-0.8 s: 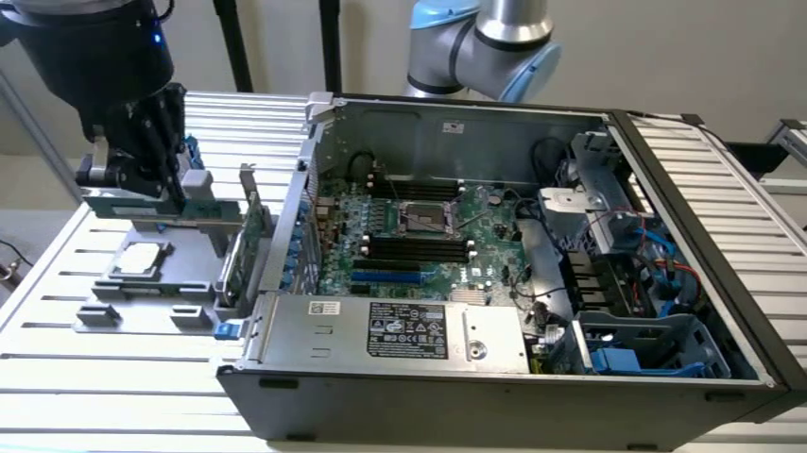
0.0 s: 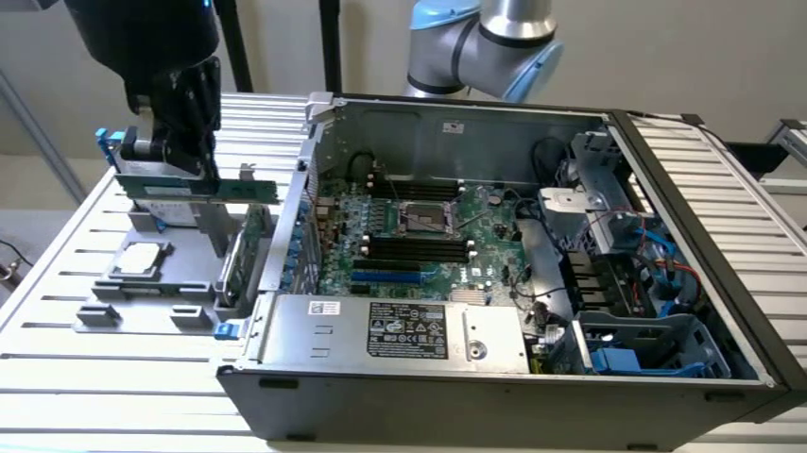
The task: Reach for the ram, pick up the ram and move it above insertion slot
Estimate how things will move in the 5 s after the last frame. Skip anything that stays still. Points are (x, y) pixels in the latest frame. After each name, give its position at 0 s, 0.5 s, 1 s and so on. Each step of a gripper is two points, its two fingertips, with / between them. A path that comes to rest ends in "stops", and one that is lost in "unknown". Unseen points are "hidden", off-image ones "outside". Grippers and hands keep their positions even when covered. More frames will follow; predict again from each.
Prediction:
green RAM stick: (197, 190) (224, 188) (251, 187) (277, 186) (303, 184) (329, 182) (349, 176) (366, 168) (380, 161) (392, 156) (402, 151)
gripper: (218, 185)/(217, 188) (245, 180)/(245, 182) (272, 176)/(272, 179) (298, 174)/(298, 176) (323, 171)/(323, 174) (346, 167)/(347, 169) (366, 161)/(366, 163) (379, 153)/(379, 155) (391, 144)/(391, 146) (400, 136)/(401, 138) (408, 130)/(408, 132)

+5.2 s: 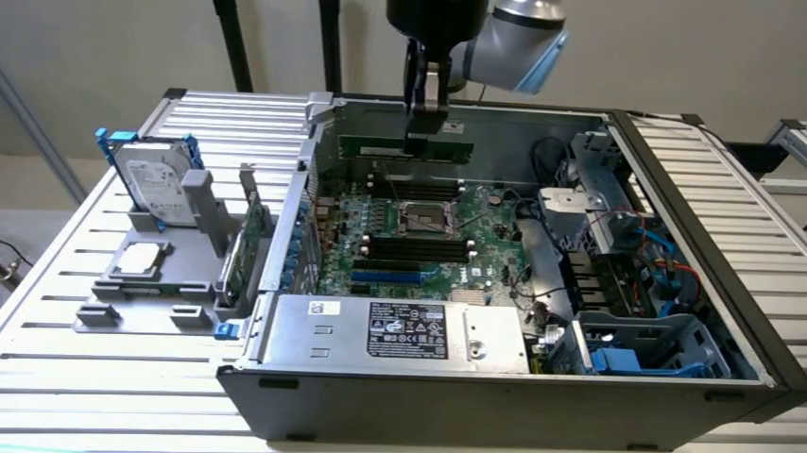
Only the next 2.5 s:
green RAM stick: (406, 150) (413, 148) (419, 145) (423, 143) stops
gripper: (411, 129)/(411, 131) (418, 128)/(418, 130) (422, 125)/(423, 127) (426, 121)/(426, 123) stops

